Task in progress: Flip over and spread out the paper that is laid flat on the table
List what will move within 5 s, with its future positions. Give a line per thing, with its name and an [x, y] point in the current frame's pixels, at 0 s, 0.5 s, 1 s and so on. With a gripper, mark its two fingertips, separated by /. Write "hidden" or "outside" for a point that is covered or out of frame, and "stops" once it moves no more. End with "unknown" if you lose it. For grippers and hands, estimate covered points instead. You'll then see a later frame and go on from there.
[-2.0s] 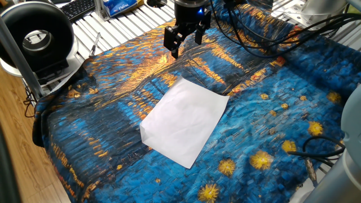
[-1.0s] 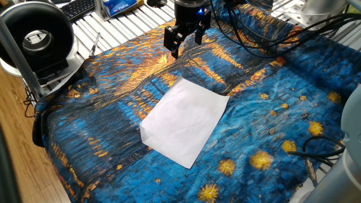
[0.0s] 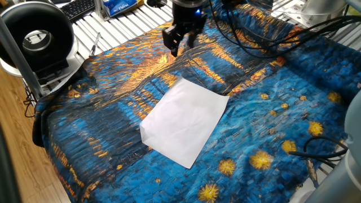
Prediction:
gripper: [181, 52]/[181, 52] [174, 50]/[175, 50] [172, 52]/[173, 52] [168, 64]/[169, 64] [171, 73]/[171, 73] [172, 79]/[172, 79] [172, 81]/[172, 81] [173, 82]/[174, 82] [176, 90]/[176, 90] [164, 105]/[165, 105] [153, 120]/[153, 120]

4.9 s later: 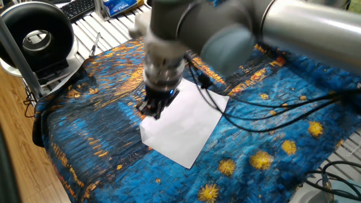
gripper: [155, 117]/[155, 117] [153, 122]/[153, 121] [156, 125]/[157, 125] [153, 126]/[154, 125] [143, 127]/[151, 123] [139, 128]/[150, 122] [138, 129]/[148, 123] [137, 132]/[148, 126] [137, 134]/[147, 128] [139, 133]/[145, 130] [143, 132]/[145, 131]

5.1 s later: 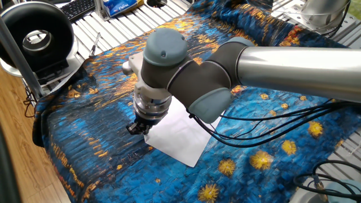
white paper sheet: [186, 120] [188, 119] [192, 117] [196, 115] [200, 113] [203, 110] [202, 109] [196, 109] [190, 106] [184, 103] [177, 103]
gripper: [144, 132]/[145, 131] [146, 132]/[147, 132] [152, 127]/[153, 127] [161, 115]/[161, 115] [171, 105]/[171, 104] [174, 101]/[174, 101] [174, 100]/[174, 100] [168, 98]/[168, 97] [159, 91]/[159, 91] [159, 87]/[159, 87] [156, 82]/[157, 82]

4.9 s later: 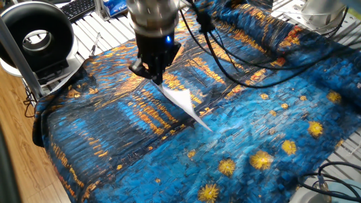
white paper sheet: [180, 101] [164, 108] [168, 106] [168, 104] [166, 99] [165, 98] [152, 115] [141, 135] [145, 135] [154, 127] [161, 117]
gripper: [157, 82]/[158, 82] [159, 80]/[159, 80] [167, 74]/[167, 74] [167, 70]/[167, 69] [165, 67]/[165, 66] [159, 67]/[160, 67] [150, 76]/[150, 76] [129, 95]/[130, 95] [138, 98]/[138, 98] [170, 82]/[170, 82] [182, 70]/[182, 70]

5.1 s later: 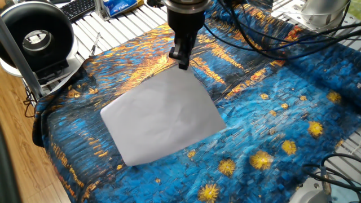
white paper sheet: [162, 115] [164, 112] [166, 109] [162, 109] [161, 108] [161, 107] [160, 107] [160, 110] [170, 123] [169, 131] [169, 131]
gripper: [183, 68]/[183, 67] [184, 63]/[184, 63] [185, 61]/[185, 61] [181, 63]/[181, 62] [180, 60]/[180, 60] [179, 58]/[179, 58] [176, 61]/[176, 61] [174, 66]/[175, 61] [172, 68]/[173, 61] [176, 62]/[177, 62] [185, 55]/[186, 55]

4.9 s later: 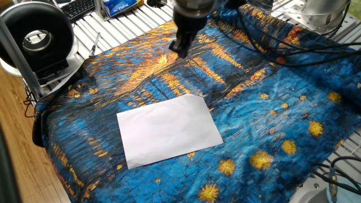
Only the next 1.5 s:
gripper: [182, 56]/[182, 56] [200, 62]/[201, 62] [215, 75]/[215, 75] [219, 75]/[220, 75]

